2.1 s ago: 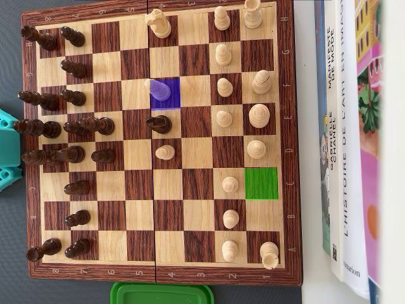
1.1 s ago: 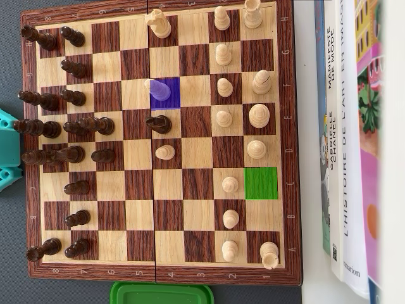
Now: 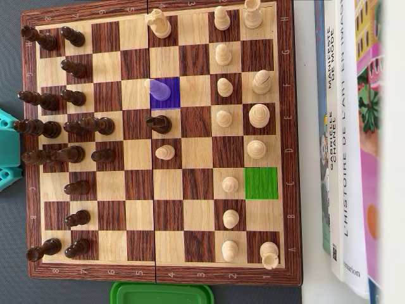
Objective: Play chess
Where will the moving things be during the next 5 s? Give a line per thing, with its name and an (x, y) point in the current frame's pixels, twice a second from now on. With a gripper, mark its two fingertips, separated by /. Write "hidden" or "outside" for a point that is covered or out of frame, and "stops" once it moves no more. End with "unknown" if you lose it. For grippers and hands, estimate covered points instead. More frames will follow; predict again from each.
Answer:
gripper: outside outside outside outside outside outside (98, 29)/(102, 46) (107, 67)/(109, 80) (119, 68)/(121, 80) (141, 66)/(143, 78) (144, 75)/(145, 86)

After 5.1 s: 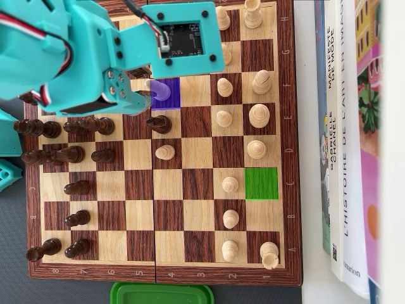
gripper: (144, 75)/(146, 86) (151, 75)/(152, 86) (151, 78)/(153, 89) (154, 78)/(155, 89) (151, 80)/(152, 91) (151, 80)/(152, 91) (151, 80)/(151, 84) (151, 76)/(151, 80) (152, 87)/(152, 92) (162, 110)/(162, 115) (184, 123)/(184, 128)

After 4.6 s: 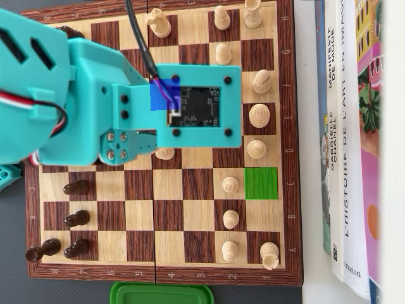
gripper: (166, 112)/(166, 117) (189, 127)/(189, 132) (221, 145)/(220, 149) (233, 159)/(232, 164) (250, 175)/(249, 179) (258, 175)/(258, 180) (261, 176)/(260, 181) (261, 177)/(260, 182) stops

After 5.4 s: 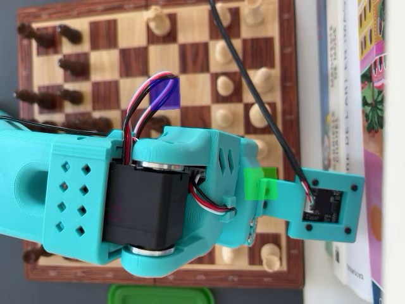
gripper: (255, 176)/(253, 185) (258, 176)/(255, 193) (259, 175)/(257, 192) (247, 175)/(244, 193) (215, 174)/(212, 194) (125, 165)/(121, 187) (86, 147)/(84, 166) (83, 146)/(82, 163) (104, 142)/(103, 158) (127, 136)/(127, 152) (137, 125)/(138, 145)

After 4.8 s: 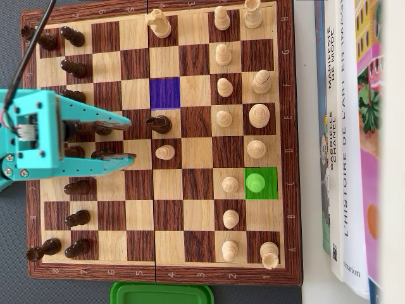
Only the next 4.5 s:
gripper: (138, 129)/(138, 147) (108, 115)/(110, 142) outside outside outside outside stops

